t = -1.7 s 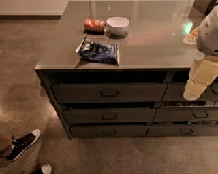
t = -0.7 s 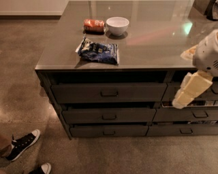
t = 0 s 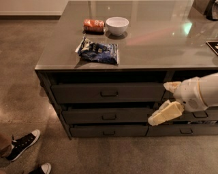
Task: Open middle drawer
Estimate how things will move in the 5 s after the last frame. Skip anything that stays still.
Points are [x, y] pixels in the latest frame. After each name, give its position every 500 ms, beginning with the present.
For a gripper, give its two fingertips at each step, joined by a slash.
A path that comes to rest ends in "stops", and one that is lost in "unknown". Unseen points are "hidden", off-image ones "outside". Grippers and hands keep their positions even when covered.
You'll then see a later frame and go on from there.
robot gripper: [164, 85]/[150, 122] [160, 87]/[146, 122] [155, 89]/[141, 122] [150, 92]/[136, 123] [146, 98]/[132, 127] [143, 102]/[129, 128] [141, 103]/[127, 129] [138, 103]/[124, 129] [136, 104]/[122, 128] [134, 104]/[120, 128] [131, 104]/[117, 128]

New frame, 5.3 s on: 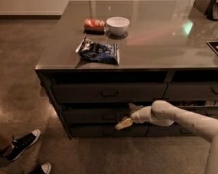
robot gripper: [129, 104]/[116, 128] [127, 103]/[115, 128] [128, 103]/[116, 128] [127, 103]/[115, 128] [127, 104]/[116, 127] [126, 105]/[119, 122] [125, 106]/[121, 115] stops

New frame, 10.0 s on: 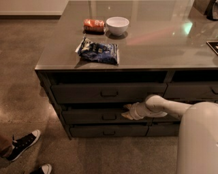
robot gripper: [123, 106]/[121, 114] [123, 106]/[121, 114] [123, 106]/[121, 114] [123, 106]/[121, 114] [125, 106]/[122, 119] [127, 105]/[122, 125] [130, 104]/[123, 132] [131, 106]/[124, 129] [132, 107]/[125, 126] [131, 110]/[127, 123] [129, 115]/[128, 120]

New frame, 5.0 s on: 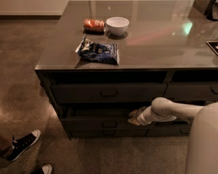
dark gray drawer: [109, 119] [109, 119] [109, 120] [109, 120] [109, 120] [109, 120] [109, 120] [109, 121] [109, 123] [110, 127] [110, 130]
robot gripper: [129, 115]/[128, 120] [129, 116]/[128, 121] [129, 117]/[128, 122] [130, 116]/[128, 127] [134, 111]/[129, 138] [135, 113]/[130, 143] [135, 115]/[130, 146] [134, 117]/[130, 144] [133, 122]/[131, 140] [134, 124]/[133, 146] [135, 125]/[133, 149]

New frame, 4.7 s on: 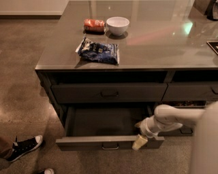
dark gray drawer: [110, 129] [110, 130] [110, 131] [110, 132] [110, 132] [110, 132] [110, 132] [110, 133] [110, 135] [110, 141] [110, 143]
robot gripper: [135, 125]/[134, 149] [134, 125]/[133, 149] [134, 124]/[132, 149] [132, 125]/[130, 145] [128, 130]/[127, 135] [130, 131]/[130, 133] [134, 133]/[134, 135] [134, 136]/[133, 140] [134, 135]/[133, 146] [136, 126]/[134, 155] [134, 119]/[132, 153]

